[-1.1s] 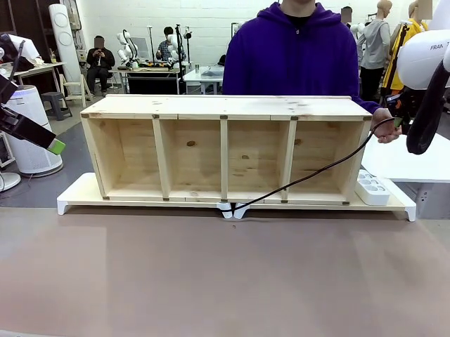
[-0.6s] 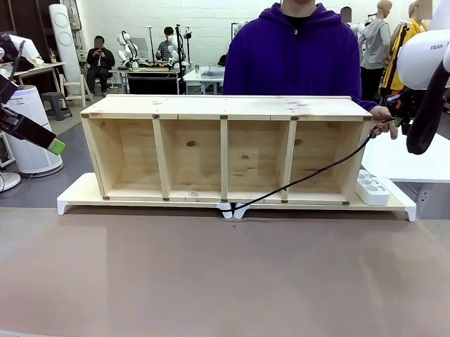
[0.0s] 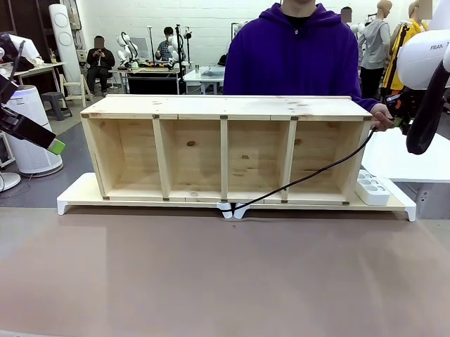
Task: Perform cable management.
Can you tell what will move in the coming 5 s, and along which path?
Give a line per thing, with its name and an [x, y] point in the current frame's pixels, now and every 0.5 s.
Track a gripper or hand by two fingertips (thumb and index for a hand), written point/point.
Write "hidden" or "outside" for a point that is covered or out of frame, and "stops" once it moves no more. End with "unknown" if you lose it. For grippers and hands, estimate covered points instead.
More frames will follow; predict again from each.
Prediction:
black power cable with plug: [320, 171] [322, 173] [325, 182] [328, 191] [333, 201] [340, 214] [343, 254] [342, 272] [336, 279] [347, 270] [343, 268]
human hand: [389, 118]/[392, 126] [388, 124]/[403, 132] [398, 133]/[409, 141] [408, 142]/[416, 151] [422, 150]/[427, 160] [443, 155]/[445, 170] [444, 155]/[443, 168] [428, 139]/[427, 152] [409, 129]/[412, 139] [368, 157]/[375, 166] [364, 162]/[368, 172]
robot's right gripper: [407, 124]/[396, 124] [418, 122]/[391, 123] [421, 121]/[389, 122] stops

